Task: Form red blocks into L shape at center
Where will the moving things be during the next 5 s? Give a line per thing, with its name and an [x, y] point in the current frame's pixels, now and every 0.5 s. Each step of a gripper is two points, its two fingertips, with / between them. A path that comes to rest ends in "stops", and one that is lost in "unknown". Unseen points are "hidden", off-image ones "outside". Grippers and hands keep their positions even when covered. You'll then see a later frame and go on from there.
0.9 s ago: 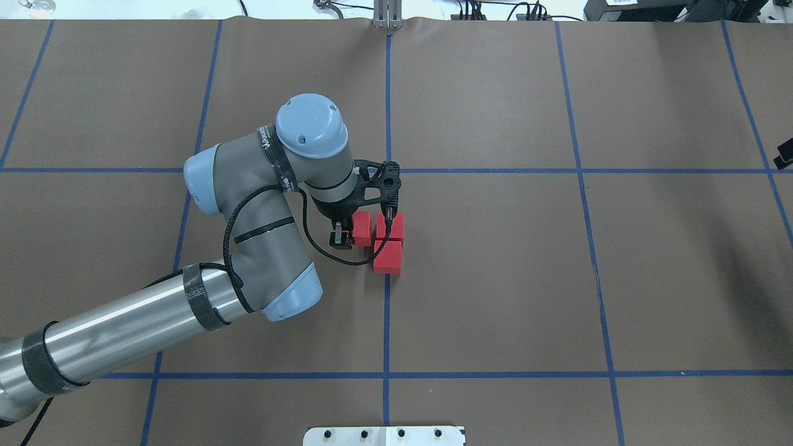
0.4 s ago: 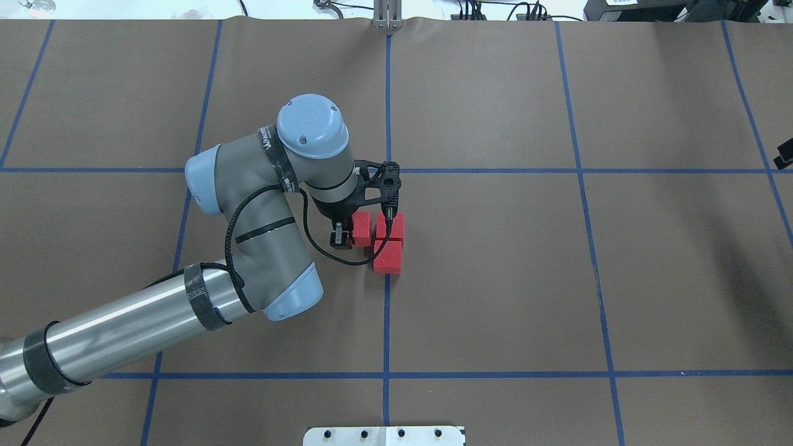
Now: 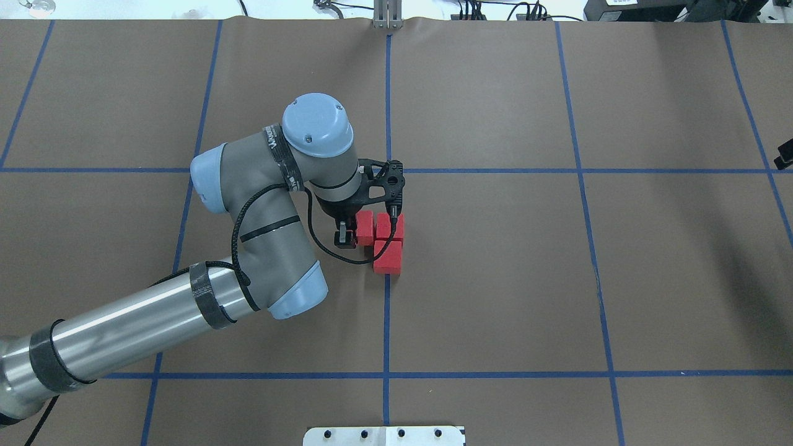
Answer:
robot's left gripper: [358, 216]/[356, 241] [357, 217]/[356, 241] [357, 217]/[356, 241] [358, 217]/[357, 241] [359, 218]/[358, 242] [358, 218]/[357, 244] [359, 210]/[356, 249] [361, 196]/[358, 239] [301, 149]/[302, 192] [131, 103]/[144, 143] outside

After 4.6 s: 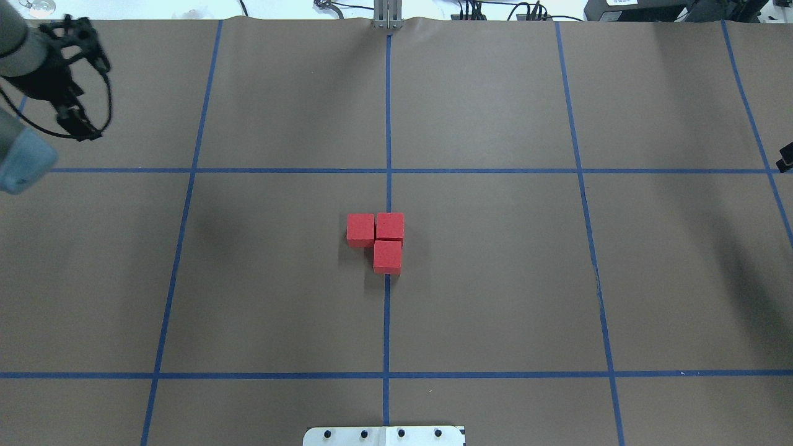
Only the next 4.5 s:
robot's left gripper: [73, 100]/[91, 139] outside outside outside stops
robot's right gripper: [789, 165]/outside [790, 166]/outside outside outside outside outside outside stops

